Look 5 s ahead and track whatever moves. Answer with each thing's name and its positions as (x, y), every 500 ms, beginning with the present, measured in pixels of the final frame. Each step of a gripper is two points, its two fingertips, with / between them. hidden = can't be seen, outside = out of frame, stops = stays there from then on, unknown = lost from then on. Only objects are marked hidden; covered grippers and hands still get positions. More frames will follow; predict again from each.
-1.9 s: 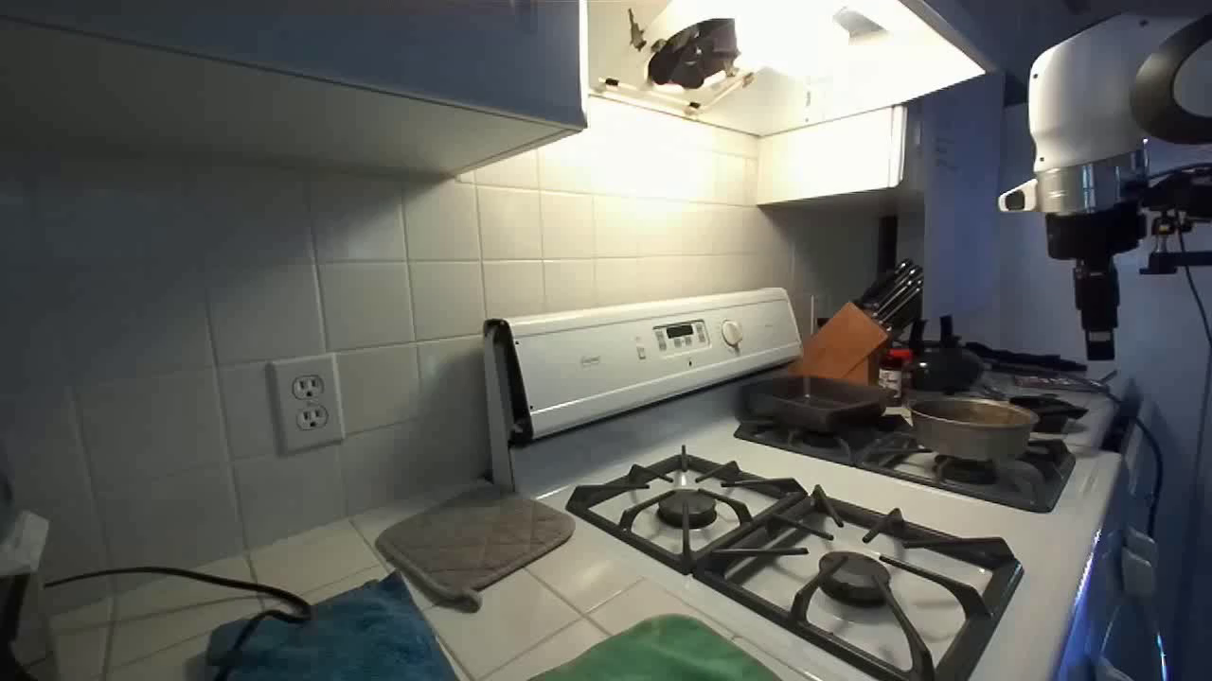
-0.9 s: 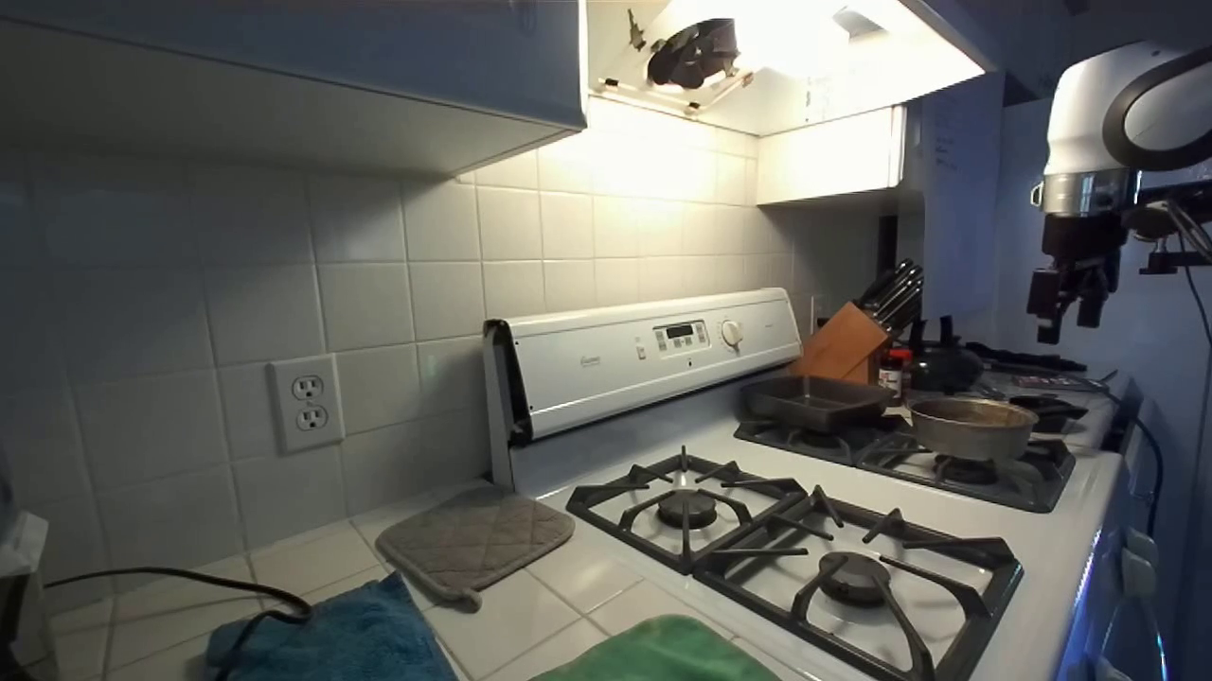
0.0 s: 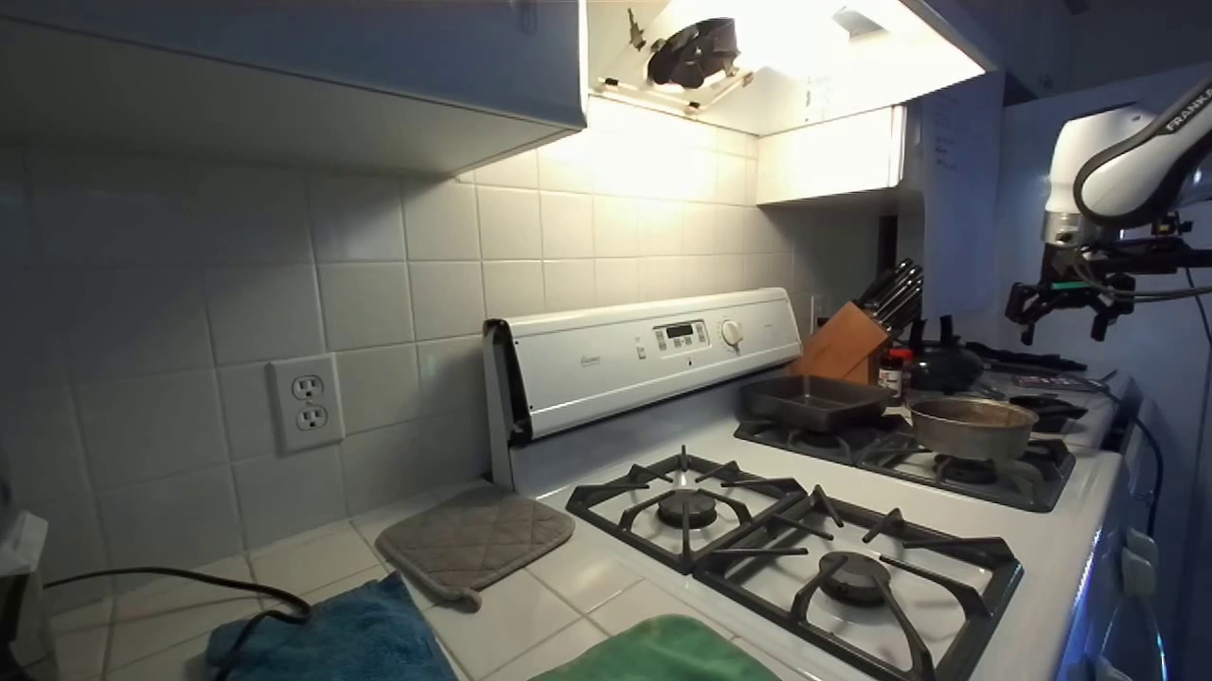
gripper: (1094, 339)/(1029, 344) (1107, 348)/(1041, 351) (1095, 362)/(1031, 364) (1093, 373)/(1030, 374) (1092, 380)/(1030, 378) (1088, 389)/(1026, 384) (1084, 397)/(1023, 391) (1075, 404)/(1022, 399) (1069, 406)/(1018, 402) (1059, 408)/(1017, 404) (1052, 408)/(1017, 405)

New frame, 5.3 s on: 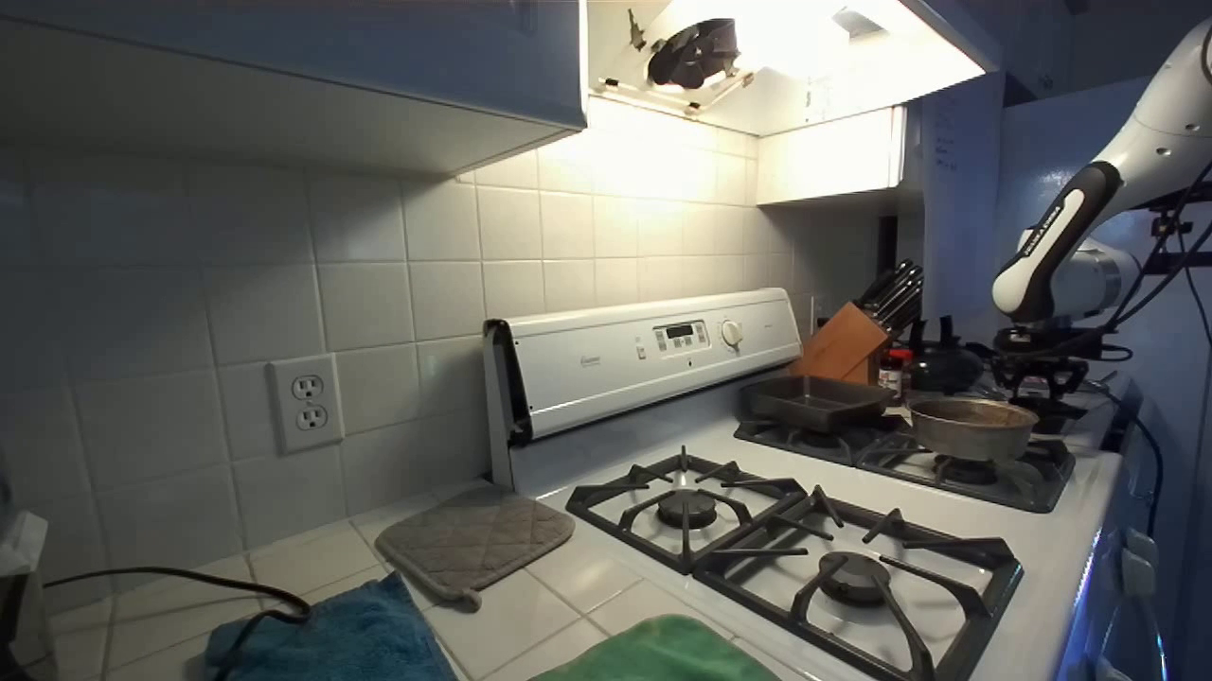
small black cup: (1036, 414) (1036, 414) (1036, 414) (1036, 414) (1036, 414) (1031, 414) (1028, 413) (1026, 412) (1021, 407) (1011, 392) (987, 371)
gripper: (1050, 409)/(1017, 405) (1044, 409)/(1019, 407) (1051, 408)/(1008, 404) (1052, 404)/(1000, 399) (1039, 405)/(1009, 402) (1036, 406)/(1010, 403) (1032, 406)/(1017, 405) (1031, 405)/(1016, 404) (1028, 397)/(1013, 396) (1019, 383)/(1004, 381) (994, 361)/(980, 359)

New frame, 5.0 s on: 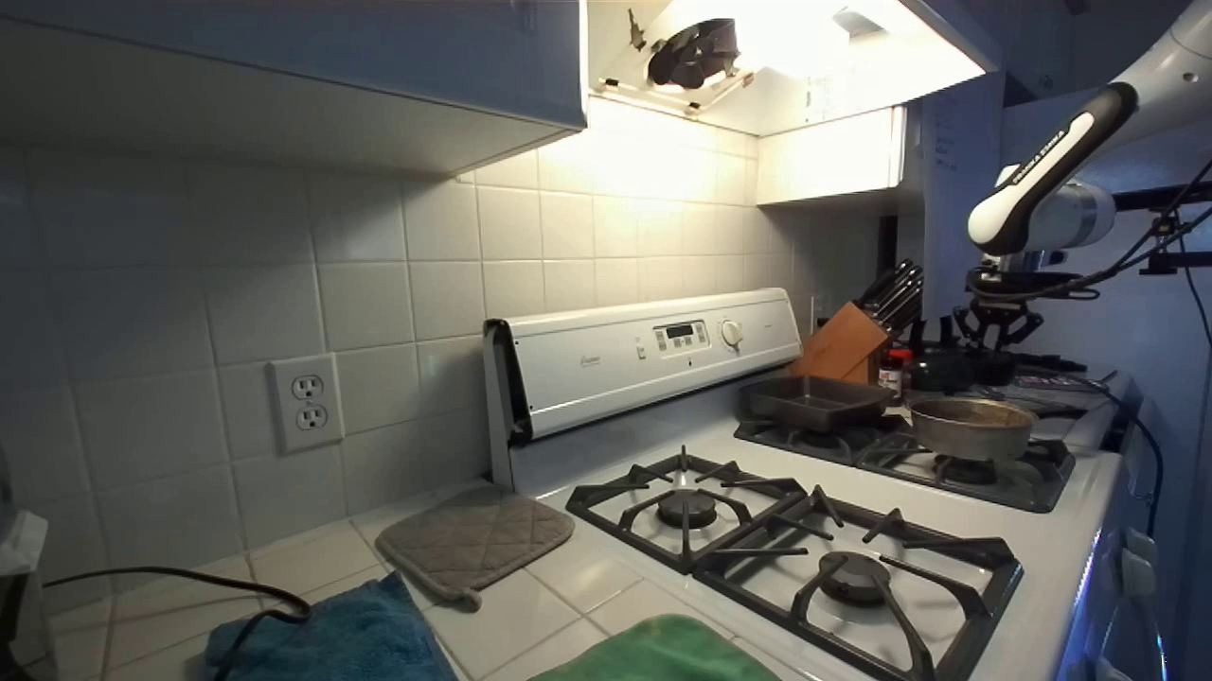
small black cup: (987, 371) (962, 365) (961, 363) (961, 361) (962, 359) (961, 356) (960, 352) (961, 349) (962, 345) stops
gripper: (994, 361)/(980, 359) (964, 353)/(951, 352) (960, 350)/(946, 350) (959, 346)/(946, 347) (949, 340)/(936, 340) (943, 334)/(930, 336) (944, 328)/(931, 330) (947, 324)/(934, 325) (948, 320)/(934, 321) stops

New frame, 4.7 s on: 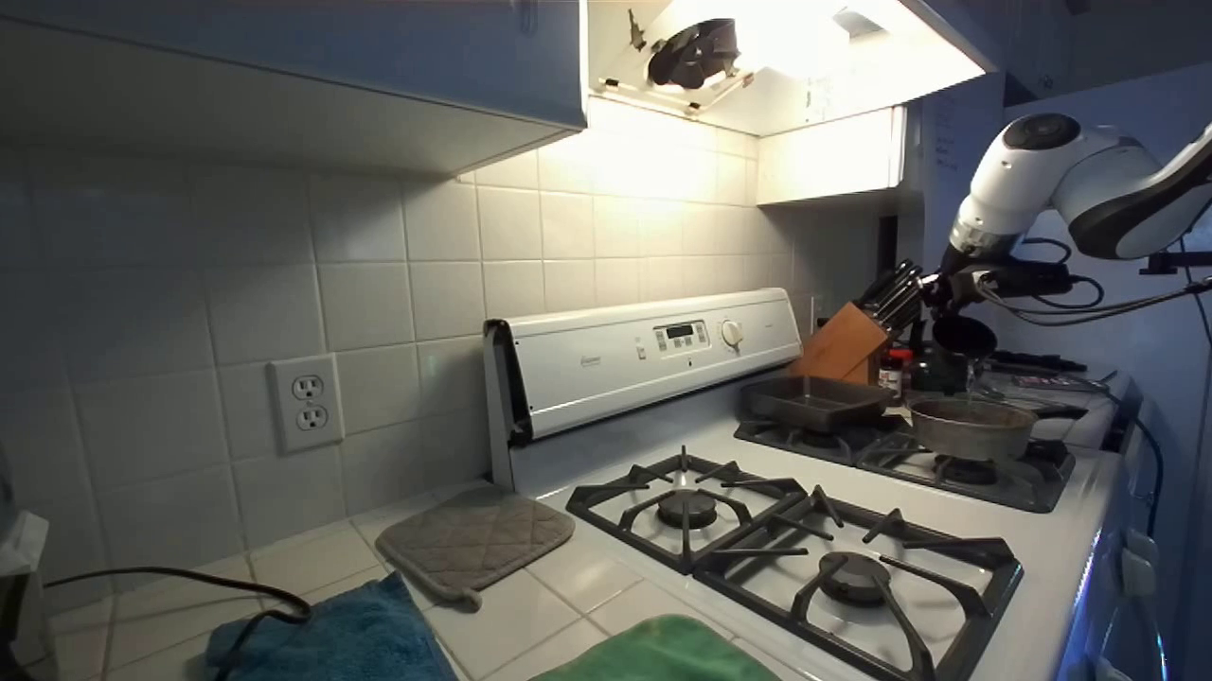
small black cup: (962, 340) (963, 337) (965, 334) (966, 331) (969, 328) (970, 326) (967, 323) (964, 318) stops
gripper: (947, 315)/(933, 316) (947, 313)/(933, 314) (947, 307)/(933, 308) (952, 303)/(938, 305) (954, 299)/(940, 301) (954, 295)/(940, 297) (950, 290)/(937, 292) (945, 286)/(931, 288) (943, 281)/(929, 284) (946, 278)/(933, 280) (947, 272)/(933, 275)

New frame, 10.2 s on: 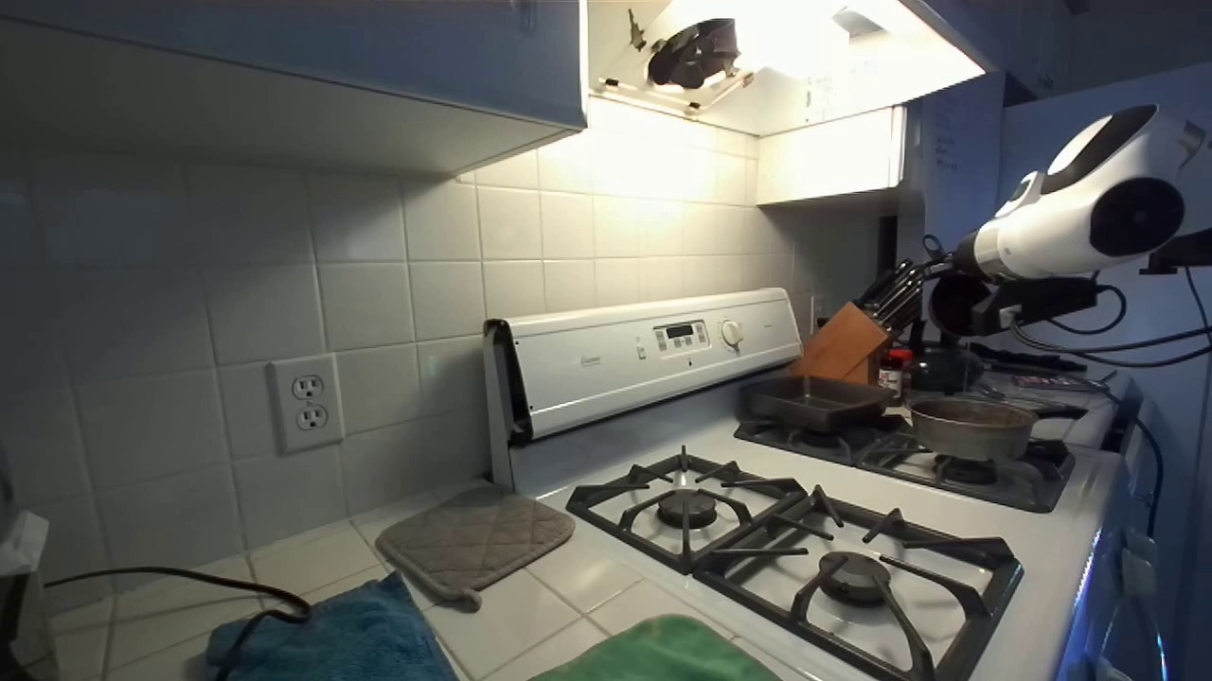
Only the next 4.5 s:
small black cup: (962, 305) (960, 303) (958, 301) (958, 301) (958, 301) (971, 304) (985, 323) (1008, 336) (1036, 356) (1038, 370)
gripper: (940, 265)/(926, 269) (938, 264)/(924, 268) (936, 261)/(922, 265) (935, 259)/(921, 264) (938, 259)/(924, 264) (949, 262)/(935, 266) (961, 287)/(947, 290) (989, 305)/(975, 306) (1026, 328)/(1010, 327) (1037, 350)/(1021, 348)

